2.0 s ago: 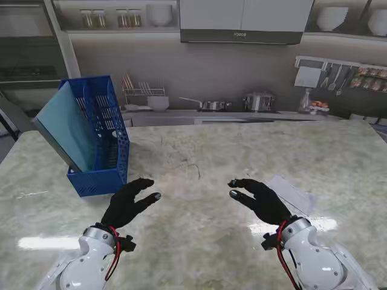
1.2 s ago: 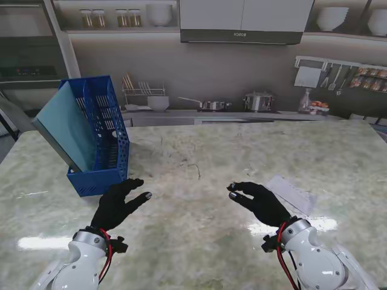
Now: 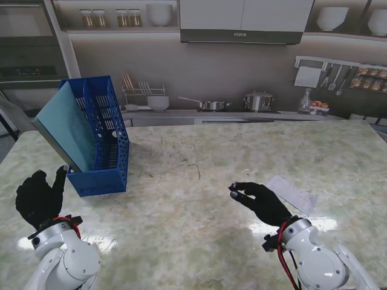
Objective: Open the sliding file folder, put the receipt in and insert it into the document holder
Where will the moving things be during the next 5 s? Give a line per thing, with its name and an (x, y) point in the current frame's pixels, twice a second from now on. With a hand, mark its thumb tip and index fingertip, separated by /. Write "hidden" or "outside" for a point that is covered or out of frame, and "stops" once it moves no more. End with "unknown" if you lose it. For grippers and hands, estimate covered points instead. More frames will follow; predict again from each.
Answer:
left robot hand: (65, 167)/(42, 172) (56, 154)/(16, 158) (60, 145)/(12, 149) (68, 139)/(27, 146) (79, 137)/(41, 140) (74, 136)/(44, 138) (74, 137)/(46, 137) (73, 137)/(47, 136) (72, 138)/(48, 135) (71, 138)/(48, 135) (69, 133)/(45, 132)

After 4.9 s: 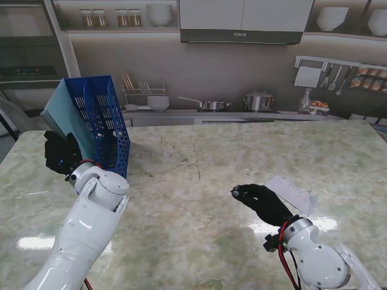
light blue file folder: (71, 125) (65, 114) (48, 101) (70, 129) (118, 145) (160, 162) (169, 173) (170, 176) stops
grey sliding binder bar: (64, 143) (59, 138) (37, 140) (46, 169) (87, 176) (121, 184) (130, 188) stops
left robot hand: (70, 134)/(47, 133) (65, 126)/(38, 125) (44, 122)/(2, 116) (57, 152)/(18, 155) (98, 160)/(65, 155) (133, 168)/(105, 156) (144, 171)/(119, 159) (146, 171)/(123, 159) (147, 170)/(125, 159) (148, 171)/(126, 159) (145, 168)/(124, 157)
right robot hand: (233, 193)/(232, 191) (234, 193)/(233, 191) (235, 193)/(234, 191) (238, 195)/(238, 191) (236, 188)/(241, 177) (235, 178)/(243, 159) (237, 155)/(244, 138) (235, 145)/(224, 130) (232, 143)/(218, 132) (231, 143)/(214, 135) (216, 148)/(210, 138)

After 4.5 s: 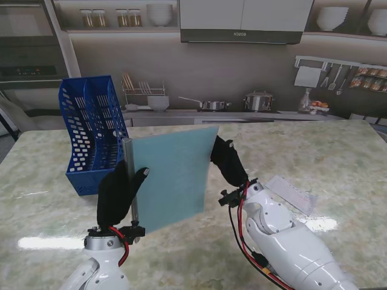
light blue file folder: (171, 177) (168, 176) (165, 175) (165, 175) (165, 176) (166, 177) (168, 178) (173, 180) (175, 181) (177, 183) (181, 182)
grey sliding binder bar: (132, 192) (130, 190) (128, 189) (128, 189) (129, 190) (130, 191) (133, 192) (137, 194) (138, 194) (139, 195) (145, 196)
left robot hand: (148, 171)/(126, 159) (145, 168)/(124, 157) (142, 166)/(122, 156) (142, 166)/(122, 156) (143, 167)/(123, 157) (144, 168)/(124, 157) (146, 170)/(126, 159) (150, 172)/(130, 160) (151, 170)/(132, 159) (148, 165)/(134, 158) (155, 168)/(138, 158)
right robot hand: (231, 143)/(214, 135) (216, 148)/(210, 138) (201, 154)/(206, 140) (197, 155)/(205, 141) (201, 154)/(206, 142) (204, 153)/(207, 144) (204, 154)/(209, 144) (202, 158)/(211, 147) (200, 157)/(210, 148) (199, 156)/(209, 149) (204, 150)/(210, 143)

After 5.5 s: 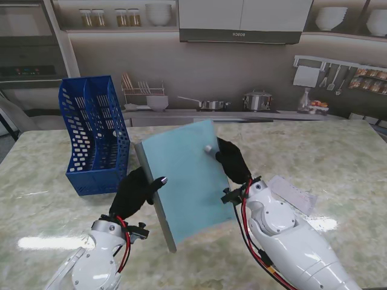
light blue file folder: (185, 181) (189, 176) (189, 166) (193, 164) (200, 159) (203, 161) (202, 164) (199, 176) (199, 189) (200, 193) (203, 197)
grey sliding binder bar: (156, 198) (163, 199) (166, 209) (159, 227) (153, 233) (154, 234) (154, 232) (153, 239) (163, 249) (169, 254) (171, 257)
left robot hand: (165, 180)/(149, 166) (171, 190)/(156, 176) (174, 198)/(162, 182) (169, 216)/(163, 196) (165, 223)/(160, 202) (166, 220)/(161, 203) (164, 201)/(161, 196) (164, 183)/(164, 186) (170, 180)/(169, 184) (172, 184)/(169, 189) (174, 188)/(168, 193)
right robot hand: (206, 148)/(211, 138) (210, 144)/(215, 135) (216, 134)/(223, 124) (223, 133)/(232, 126) (229, 130)/(239, 124) (231, 133)/(241, 128) (230, 141)/(239, 134) (224, 151)/(232, 147) (218, 163)/(226, 158) (219, 165)/(226, 160) (220, 166)/(226, 161)

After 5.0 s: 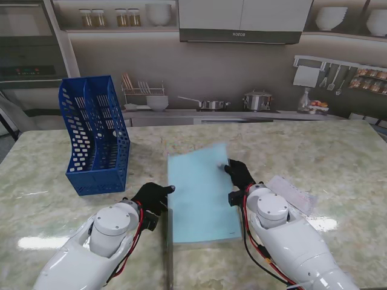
light blue file folder: (203, 197) (203, 198) (203, 199) (205, 201) (209, 202) (205, 203) (204, 204) (203, 205) (203, 206) (202, 207) (201, 209)
grey sliding binder bar: (171, 257) (169, 258) (168, 258) (168, 259) (171, 260) (167, 259) (167, 259) (166, 258) (166, 258) (164, 259) (161, 260)
left robot hand: (174, 188)/(168, 193) (167, 177)/(160, 189) (182, 176)/(180, 186) (189, 175)/(190, 181) (194, 179)/(198, 185) (198, 180)/(200, 186) (199, 179)/(202, 186) (197, 175)/(202, 184) (198, 174)/(202, 182) (199, 174)/(202, 184) (199, 175)/(202, 187)
right robot hand: (220, 166)/(226, 161) (220, 167)/(227, 162) (219, 168)/(226, 163) (219, 171)/(227, 165) (222, 170)/(229, 164) (220, 171)/(225, 162) (211, 173)/(216, 161) (208, 178)/(211, 163) (207, 181)/(208, 164) (206, 185)/(206, 166) (206, 187)/(205, 167)

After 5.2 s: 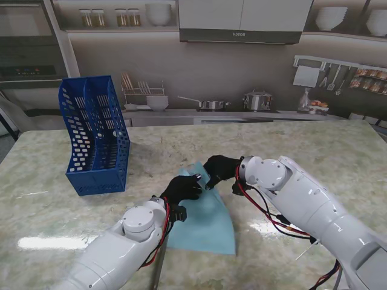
light blue file folder: (200, 210) (199, 210) (197, 207) (197, 204) (195, 203) stops
grey sliding binder bar: (160, 260) (156, 259) (155, 259) (156, 257) (154, 255) (152, 254) stops
left robot hand: (200, 176)/(201, 188) (200, 178)/(198, 189) (198, 181)/(194, 190) (192, 179)/(189, 188) (186, 174)/(182, 183) (182, 171)/(179, 180) stops
right robot hand: (206, 188)/(204, 167) (205, 187)/(203, 167) (205, 181)/(206, 162) (214, 175)/(217, 159) (223, 177)/(227, 164) (236, 180)/(240, 173) (259, 179)/(266, 175) (290, 185)/(302, 185) (302, 190)/(313, 191) (302, 194)/(312, 195) (303, 198)/(310, 197)

